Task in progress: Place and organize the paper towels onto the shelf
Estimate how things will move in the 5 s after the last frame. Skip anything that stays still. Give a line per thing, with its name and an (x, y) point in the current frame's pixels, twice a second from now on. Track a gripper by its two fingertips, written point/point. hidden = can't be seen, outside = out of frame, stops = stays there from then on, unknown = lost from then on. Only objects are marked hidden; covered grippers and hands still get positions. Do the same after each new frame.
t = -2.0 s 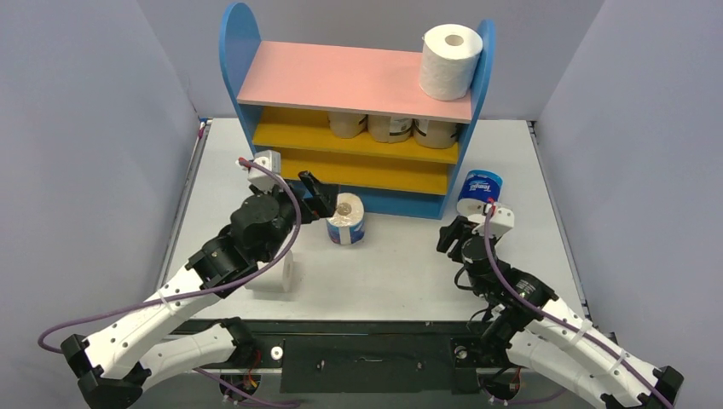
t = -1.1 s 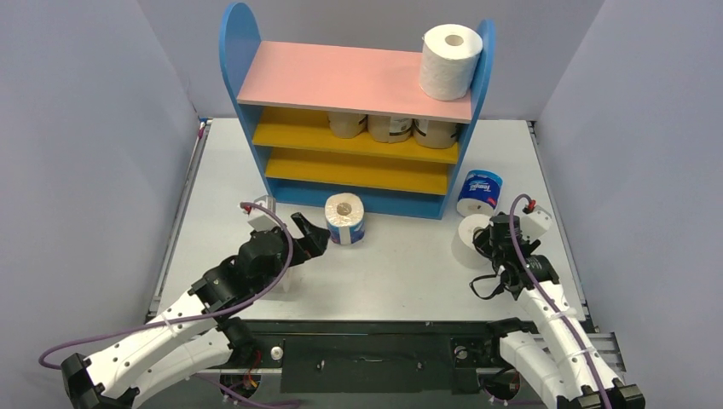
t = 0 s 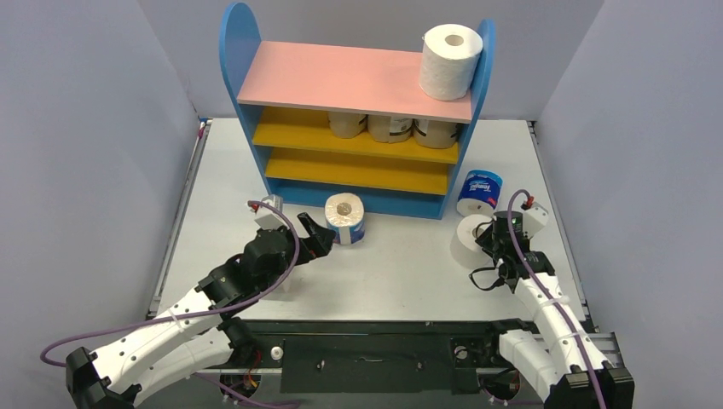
white paper towel roll: (472, 240) (437, 261) (403, 260) (404, 259) hidden hidden hidden hidden hidden (394, 162) (390, 130)
robot's left gripper: (305, 239)/(334, 232) (307, 239)/(335, 232) (306, 242)/(334, 234) (302, 240)/(330, 231) (295, 240)/(323, 231) (294, 242)/(321, 233) (294, 243)/(321, 234) (295, 244)/(323, 235) (292, 239)/(320, 231) (290, 201)/(319, 199) (293, 161)/(326, 166)
robot's right gripper: (485, 237)/(495, 245) (447, 255)/(459, 259) (411, 253)/(425, 255) (400, 237)/(423, 236) (380, 255)/(403, 247) (380, 260)/(401, 251) (382, 261)/(401, 253) (389, 264)/(402, 257) (381, 227)/(397, 221) (382, 160)/(401, 153) (382, 134)/(402, 127)

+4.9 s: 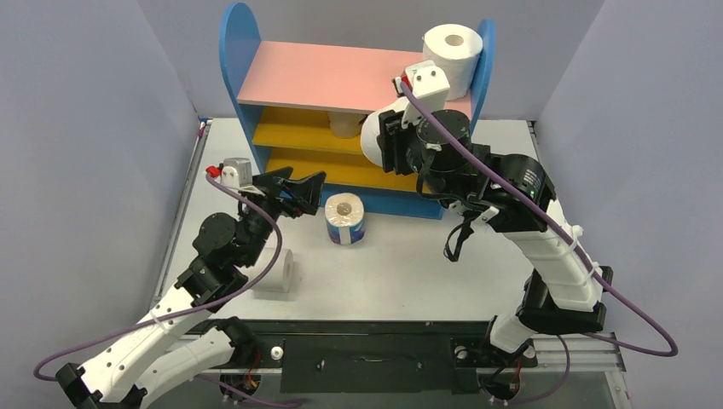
white paper towel roll: (390, 132) (393, 115) (397, 98) (398, 85) (397, 82) stops
robot's left gripper: (291, 167)/(323, 171) (304, 136)/(339, 146) (314, 118)/(352, 131) (332, 108)/(369, 123) (346, 98)/(383, 117) (348, 98)/(385, 125) (375, 106)/(409, 138) (376, 103)/(412, 132) (366, 91)/(407, 117) (373, 84)/(414, 111) (373, 84)/(414, 111)
robot's right gripper: (381, 137)/(401, 130) (387, 103)/(410, 97) (386, 90)/(407, 86) (384, 85)/(405, 81) (384, 82)/(404, 79) (383, 81)/(404, 79) (385, 80)/(405, 78) (384, 78)/(404, 77) (383, 79)/(404, 78) (385, 76)/(410, 76) (381, 77)/(413, 77)

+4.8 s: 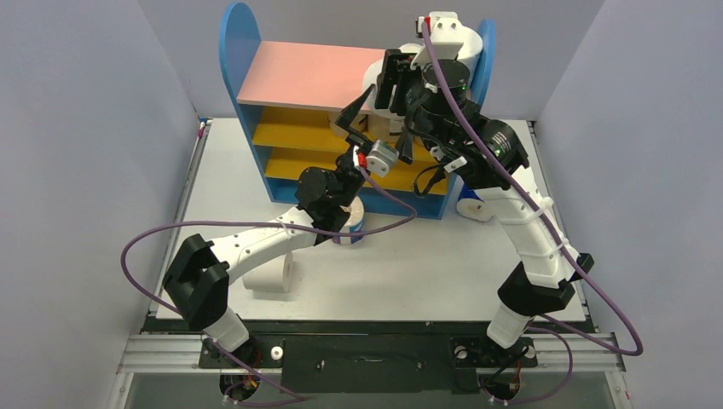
robot's left gripper: (374, 84)/(414, 111) (373, 82)/(414, 108) (373, 83)/(413, 108) (362, 85)/(404, 111) (325, 71)/(369, 98) (341, 95)/(374, 109) (336, 90)/(373, 99) (345, 82)/(382, 94) (358, 88)/(397, 106) (365, 88)/(405, 107) (367, 78)/(407, 97)
robot's right gripper: (380, 77)/(411, 76) (389, 73)/(422, 73) (402, 75)/(436, 75) (419, 110)/(452, 110) (426, 194)/(449, 189) (403, 245)/(424, 237) (397, 250)/(418, 243) (399, 254)/(419, 247) stops

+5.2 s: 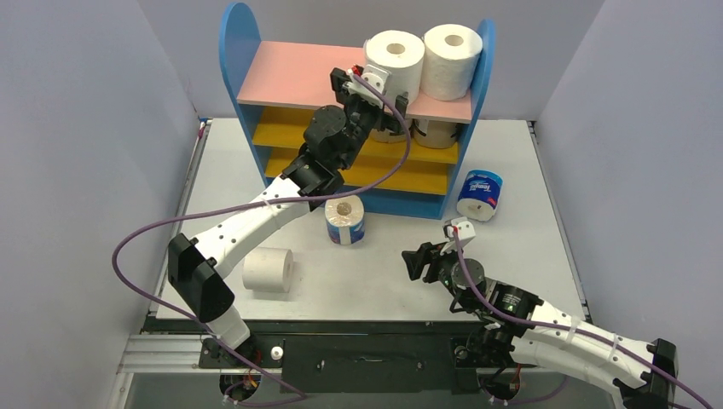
robot's left gripper: (364, 74)/(405, 92) (350, 70)/(390, 83) (358, 69)/(397, 84) (321, 57)/(359, 64) (325, 50)/(346, 49) (340, 49)/(357, 49) (352, 54)/(368, 55) (359, 54)/(375, 55) (366, 54)/(381, 56) (365, 54)/(381, 55) (305, 35)/(333, 40)

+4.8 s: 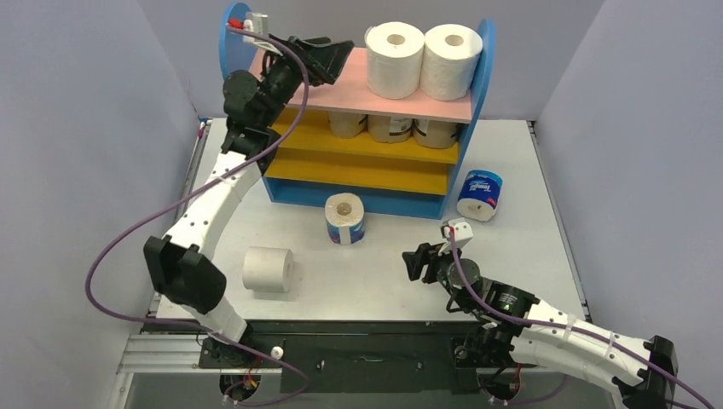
robot's left gripper: (329, 39)/(352, 41) (296, 106)/(332, 111) (260, 196)/(296, 190) (244, 237)/(278, 221) (231, 259)/(258, 234) (234, 272)/(255, 243) (240, 276)/(258, 251) (222, 271)/(242, 242) stops
robot's right gripper: (404, 253)/(424, 248) (400, 252)/(420, 248) (371, 241)/(392, 236) (348, 247)/(368, 241) (317, 254)/(333, 247) (289, 255)/(304, 257) (279, 260)/(293, 267) (272, 260)/(285, 269) stops

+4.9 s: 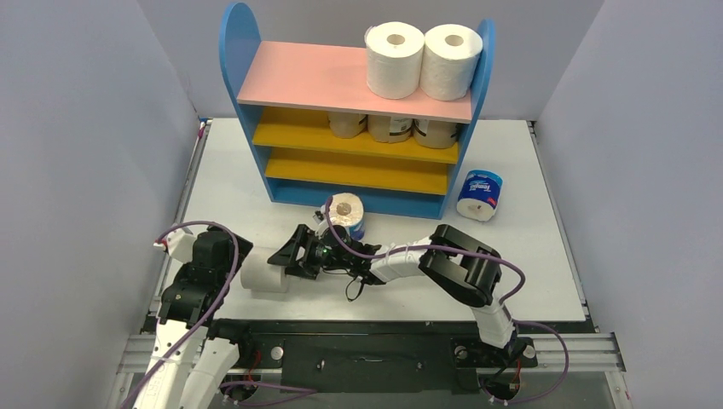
white paper towel roll: (265, 270) (263, 270) (275, 270) (295, 267) (373, 249) hidden hidden hidden hidden hidden hidden
robot's left gripper: (221, 271)/(242, 241) (221, 271)/(242, 241) (222, 271)/(243, 242) (225, 265)/(245, 236) (255, 253)/(276, 229) (294, 244)/(320, 230) stops
robot's right gripper: (269, 262)/(283, 271) (270, 265)/(278, 270) (278, 268)/(285, 272) (302, 265)/(310, 267) (373, 256)/(385, 251) (409, 279)/(420, 270) (393, 285)/(403, 273) (386, 283)/(404, 265) (382, 276)/(401, 261) (382, 279)/(397, 267) (385, 274)/(396, 265)

